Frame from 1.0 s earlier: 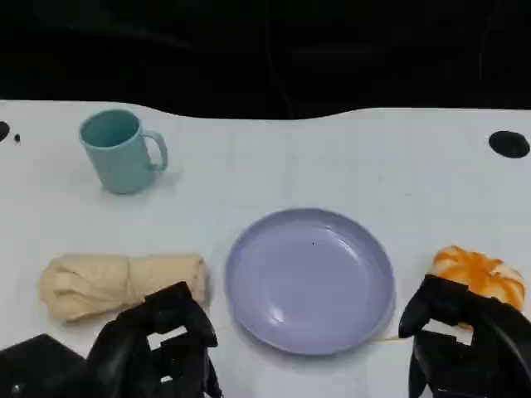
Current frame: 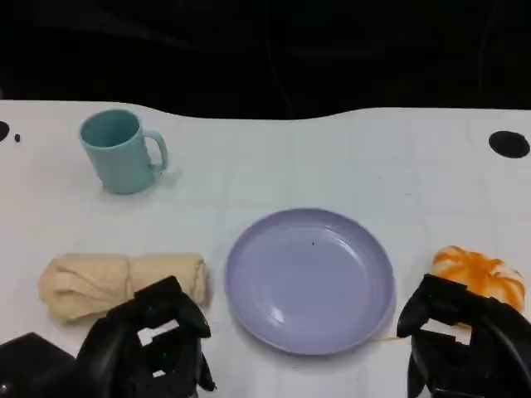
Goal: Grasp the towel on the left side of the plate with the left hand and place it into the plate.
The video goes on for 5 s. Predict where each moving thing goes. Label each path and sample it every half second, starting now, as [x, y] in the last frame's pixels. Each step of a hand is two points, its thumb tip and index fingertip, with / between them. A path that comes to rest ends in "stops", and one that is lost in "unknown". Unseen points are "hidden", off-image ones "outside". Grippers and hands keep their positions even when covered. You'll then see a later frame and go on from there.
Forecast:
rolled beige towel: [123, 284] [123, 284] [123, 284] [123, 284] [122, 282] [121, 277] [157, 268] [218, 257] [278, 246] [283, 254] [289, 262]
left robot hand: [212, 389]/[207, 335] [201, 346]/[189, 267] [175, 321]/[169, 225] [144, 307]/[155, 223] [139, 302]/[155, 237] [142, 297]/[154, 244] [174, 290]/[188, 240] [227, 282]/[245, 229] [280, 274]/[302, 218] [276, 282]/[297, 212] [272, 291]/[291, 206]
right robot hand: [412, 396]/[402, 335] [405, 396]/[394, 334] [404, 394]/[392, 332] [405, 394]/[393, 332] [405, 395]/[392, 333] [406, 395]/[392, 334] [406, 396]/[392, 335] stops

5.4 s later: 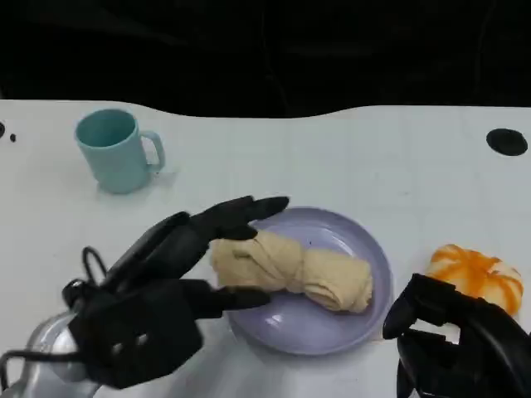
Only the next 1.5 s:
left robot hand: [269, 298]/[287, 201] [248, 333]/[257, 255] [228, 368]/[227, 309] [212, 396]/[203, 352]

